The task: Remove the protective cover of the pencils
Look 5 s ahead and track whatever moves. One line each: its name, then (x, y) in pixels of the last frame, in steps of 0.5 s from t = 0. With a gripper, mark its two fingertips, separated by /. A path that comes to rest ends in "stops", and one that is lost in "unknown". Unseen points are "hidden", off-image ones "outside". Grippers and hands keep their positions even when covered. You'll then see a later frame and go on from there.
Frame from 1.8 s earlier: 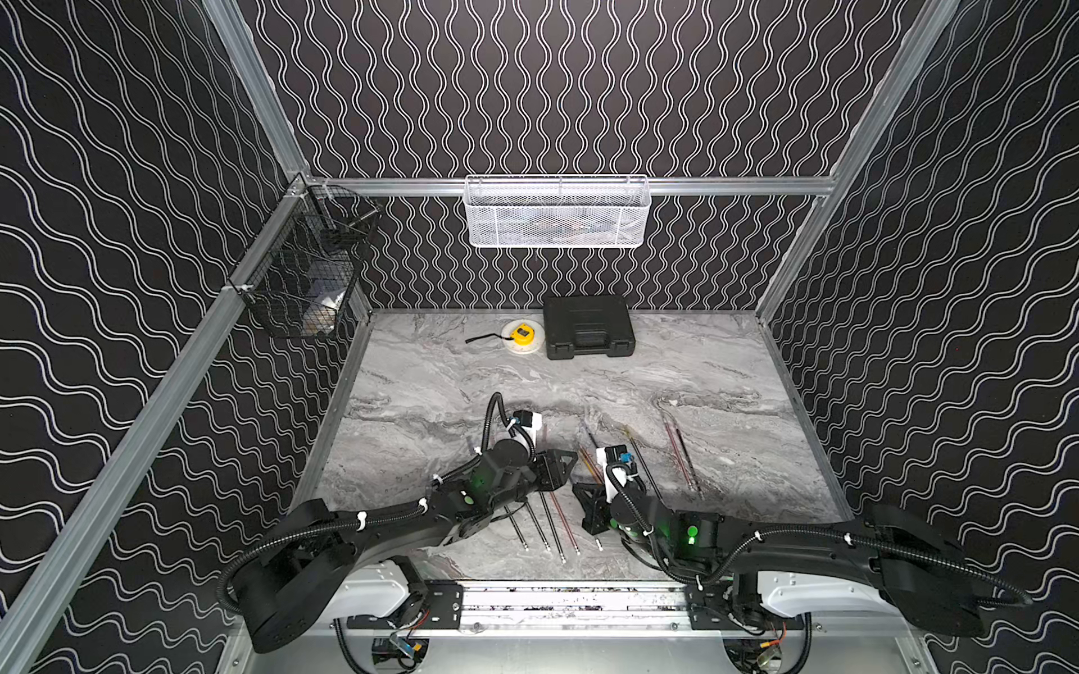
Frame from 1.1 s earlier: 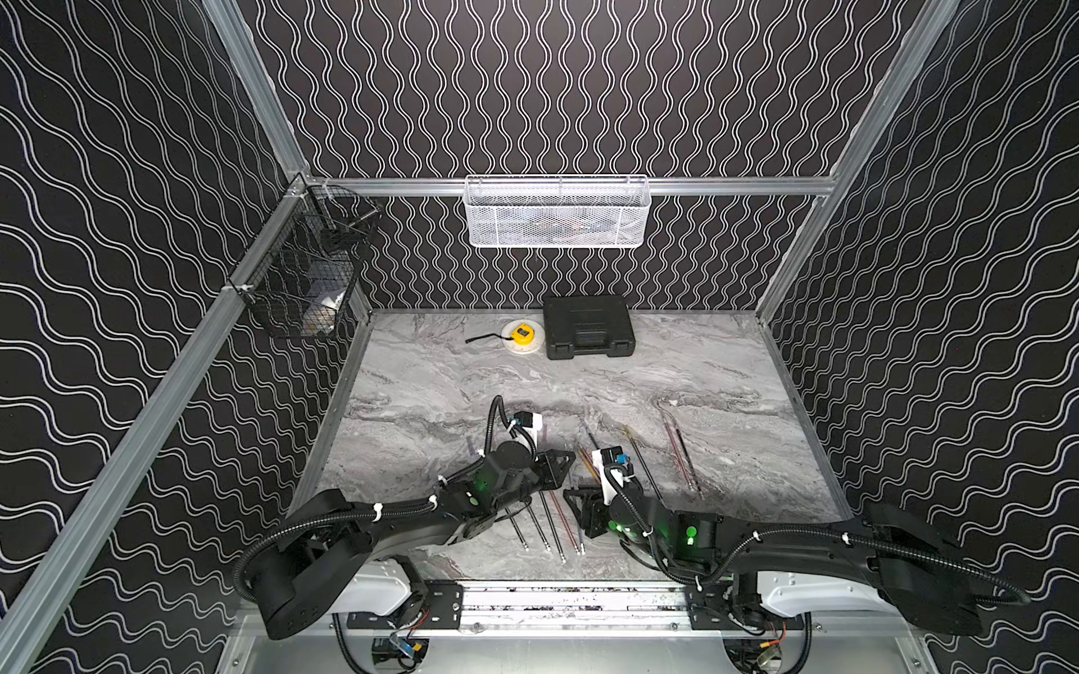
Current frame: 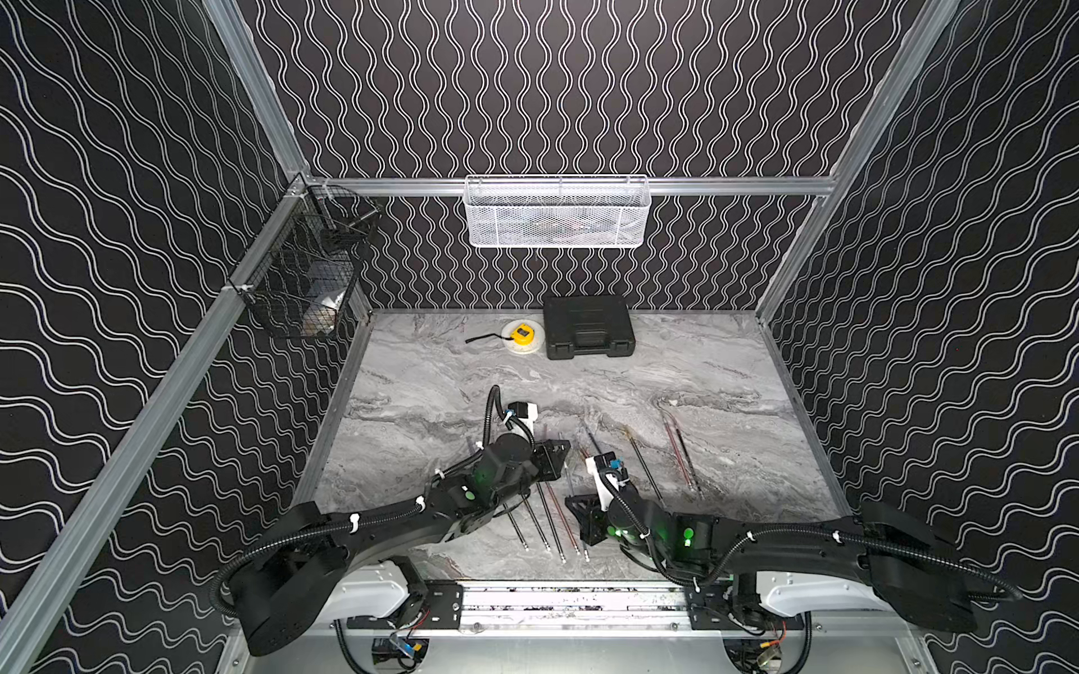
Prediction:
dark pencil: (577, 519) (583, 524) (597, 539) (590, 539) (583, 536) stops
right gripper: (565, 500)/(573, 511) (568, 502)/(577, 512) (583, 521)/(592, 531) (577, 522)/(585, 532) (572, 519)/(580, 529) (572, 512)/(582, 522) (582, 509)/(592, 519) (593, 506)/(603, 514) (599, 504)/(610, 510) (586, 502)/(599, 505) (579, 501)/(591, 502)

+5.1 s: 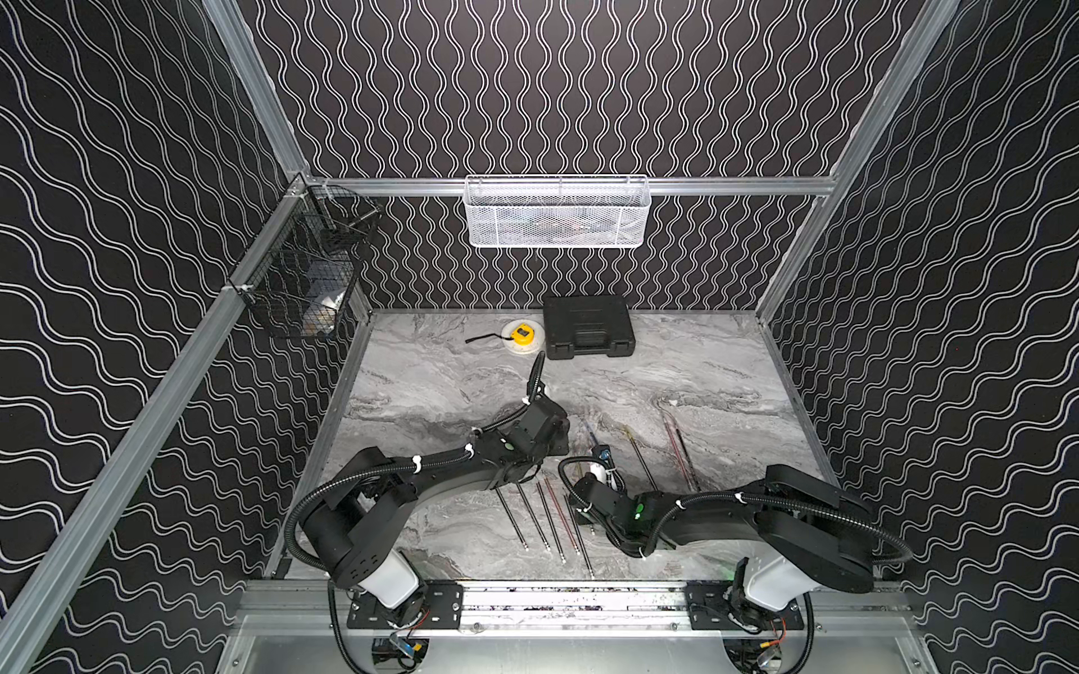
orange pencil: (597, 487) (598, 491) (601, 496) (598, 494) (592, 493) (584, 493) (576, 491) (573, 490) (572, 490) (572, 490) (565, 479)
right gripper: (578, 500)/(590, 502) (585, 502)/(596, 506) (596, 494)/(604, 502) (592, 485)/(600, 494) (584, 482)/(592, 491) (577, 482)/(584, 492) (568, 482)/(576, 492) (565, 482)/(573, 492) stops

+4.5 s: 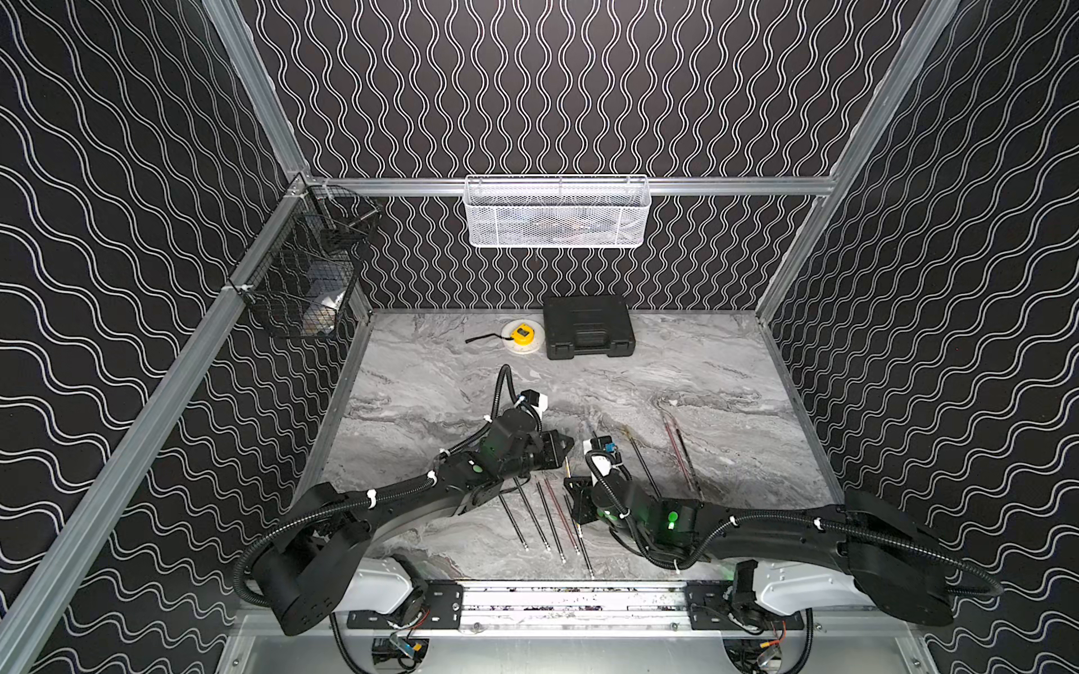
orange pencil: (572, 490) (565, 479) (559, 468) (561, 475) (570, 485) (570, 485) (566, 499) (579, 507) (602, 524) stops
left gripper: (573, 440)/(566, 450) (559, 427)/(555, 439) (545, 415)/(543, 427) (553, 420)/(548, 433) (572, 438)/(565, 450) (573, 435)/(566, 447) (556, 415)/(550, 428) (554, 411)/(549, 426) (566, 425)/(563, 441) (579, 430)/(575, 447) (586, 435)/(580, 451)
right gripper: (565, 482)/(573, 492) (563, 490)/(572, 498) (562, 497)/(572, 503) (561, 485)/(570, 494) (560, 480)/(570, 487) (561, 477)/(572, 484) (558, 499)/(568, 505) (569, 505)/(579, 511) (592, 517)/(602, 521) stops

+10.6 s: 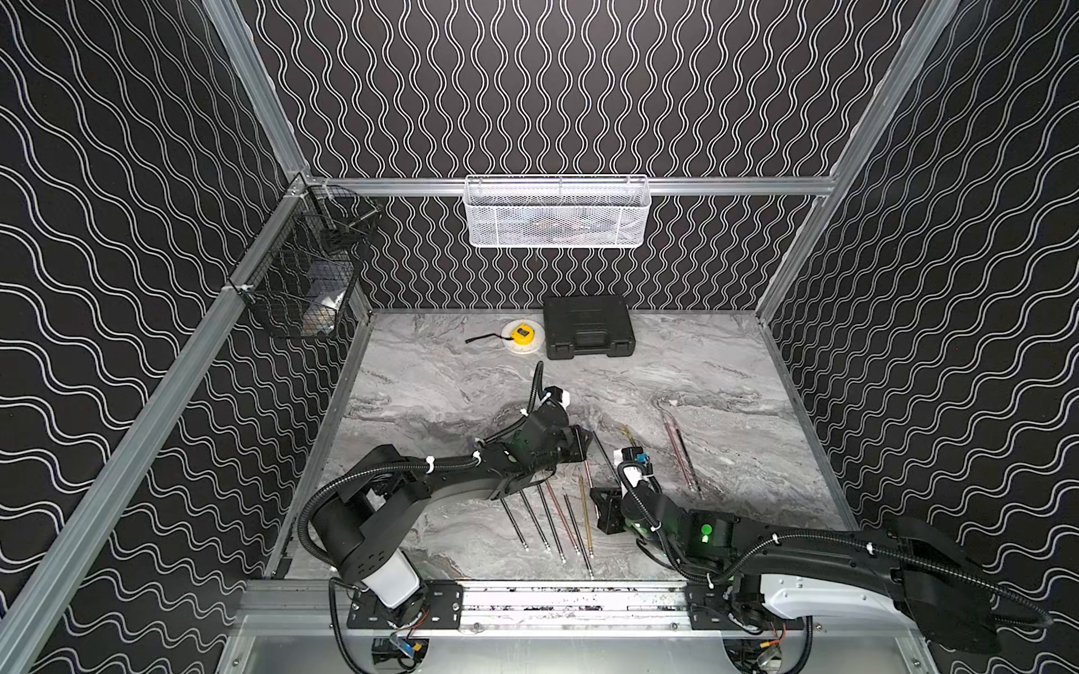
red pencil: (595, 490) (591, 489) (587, 489) (582, 487) (580, 485) (583, 488) (587, 493) (591, 498) (600, 503) (610, 509) (610, 516)
left gripper: (593, 435)/(585, 450) (590, 434)/(582, 448) (587, 433)/(580, 447) (585, 435)/(578, 448) (583, 436)/(576, 448) (584, 437)/(576, 449) (576, 430)/(570, 443) (561, 416)/(560, 430) (572, 422)/(569, 437) (588, 434)/(582, 449) (599, 440)/(590, 455)
right gripper: (590, 490)/(599, 500) (587, 492)/(595, 502) (583, 494)/(592, 504) (570, 489)/(581, 498) (568, 484)/(579, 492) (575, 484)/(584, 493) (582, 489)/(590, 499) (587, 497)/(596, 507) (596, 505)/(605, 514) (605, 512)/(615, 519) (607, 516)/(617, 521)

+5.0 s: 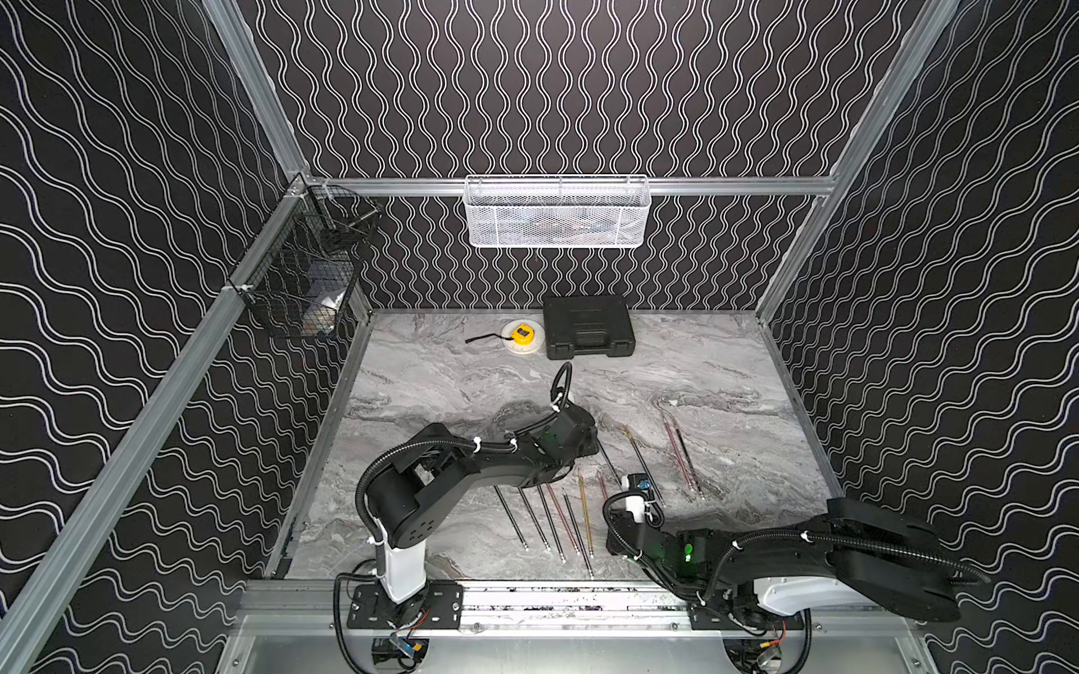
left gripper: (599, 440)/(590, 455) (600, 441)/(592, 455) (600, 443)/(592, 458) (602, 443)/(593, 457) (601, 441)/(593, 457) (599, 440)/(591, 455) (591, 438)/(585, 453) (578, 436)/(571, 457) (565, 435)/(558, 462) (556, 443)/(549, 472) (560, 443)/(553, 472)
right gripper: (607, 516)/(617, 521) (604, 514)/(617, 519) (604, 512)/(617, 517) (605, 511)/(619, 516) (606, 509)/(619, 514) (608, 497)/(621, 501) (606, 481)/(620, 481) (601, 477)/(614, 476) (595, 473)/(609, 470) (598, 476)/(609, 473) (602, 480)/(612, 477)

